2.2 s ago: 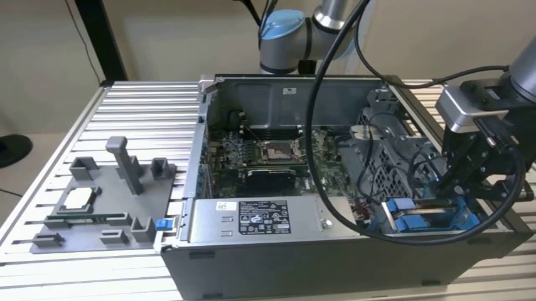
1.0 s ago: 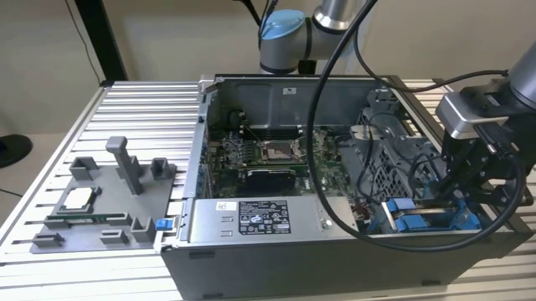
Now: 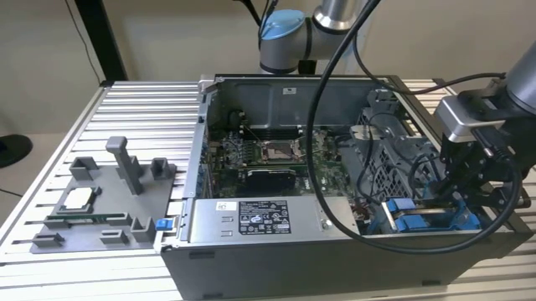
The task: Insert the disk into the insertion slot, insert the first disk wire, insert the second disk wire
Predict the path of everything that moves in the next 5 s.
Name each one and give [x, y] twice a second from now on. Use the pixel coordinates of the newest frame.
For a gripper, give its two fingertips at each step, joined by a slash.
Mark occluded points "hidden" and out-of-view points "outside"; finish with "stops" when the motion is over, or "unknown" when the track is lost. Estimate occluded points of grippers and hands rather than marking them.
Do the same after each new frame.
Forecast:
gripper: [442, 195]/[442, 195] [441, 196]/[441, 196] [442, 195]/[442, 195] [440, 198]/[440, 198] [434, 187]/[446, 209] [429, 171]/[457, 223] [432, 166]/[462, 218] [438, 156]/[470, 210] [442, 150]/[476, 204] stops

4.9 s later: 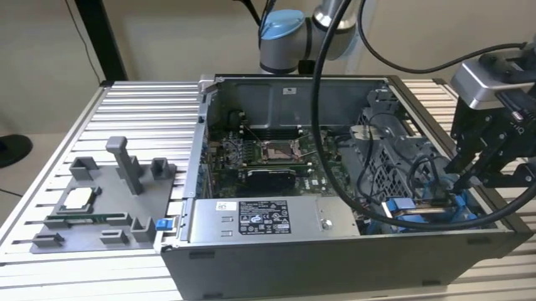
gripper: [444, 147]/[479, 201] [445, 147]/[479, 201] [446, 147]/[480, 201] [447, 146]/[481, 201] [447, 146]/[480, 200] [447, 145]/[480, 199] [446, 145]/[479, 199] [447, 145]/[480, 199] [450, 144]/[484, 198] [456, 144]/[491, 198] [463, 145]/[499, 199]

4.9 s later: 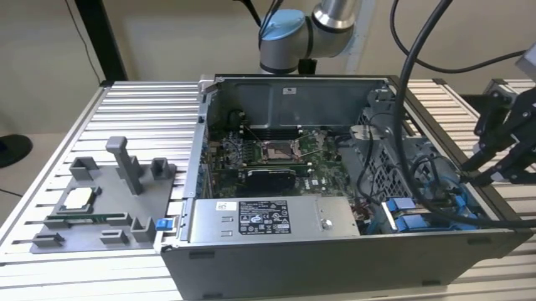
gripper: [461, 145]/[497, 199] [467, 146]/[504, 199] [467, 146]/[504, 199] [466, 147]/[503, 200] [465, 148]/[501, 201] [463, 147]/[499, 200] [461, 147]/[497, 199] [460, 147]/[494, 199] [457, 147]/[491, 199] [463, 176]/[463, 176] [463, 177]/[463, 177]

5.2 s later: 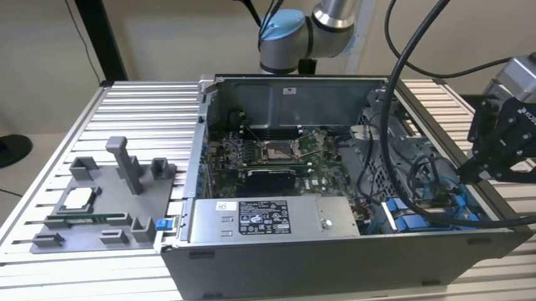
gripper: [463, 177]/[463, 177] [463, 177]/[463, 177] [459, 164]/[473, 186] [455, 147]/[488, 198] [459, 143]/[492, 195] [458, 148]/[492, 201] stops

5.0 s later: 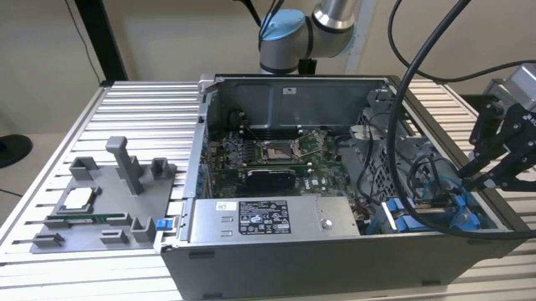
gripper: [457, 151]/[490, 204] [457, 152]/[490, 204] [457, 152]/[490, 205] [457, 152]/[489, 204] [456, 151]/[488, 203] [455, 151]/[488, 203] [455, 151]/[487, 204] [463, 181]/[463, 181] [463, 181]/[463, 181] [462, 165]/[475, 187] [462, 145]/[495, 199]

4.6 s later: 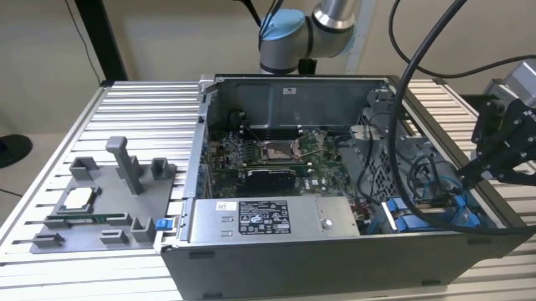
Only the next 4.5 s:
gripper: [458, 146]/[490, 199] [463, 146]/[497, 201] [465, 152]/[499, 208] [463, 153]/[495, 208] [468, 181]/[468, 181] [467, 181]/[467, 181] [466, 180]/[466, 180] [460, 150]/[488, 205] stops

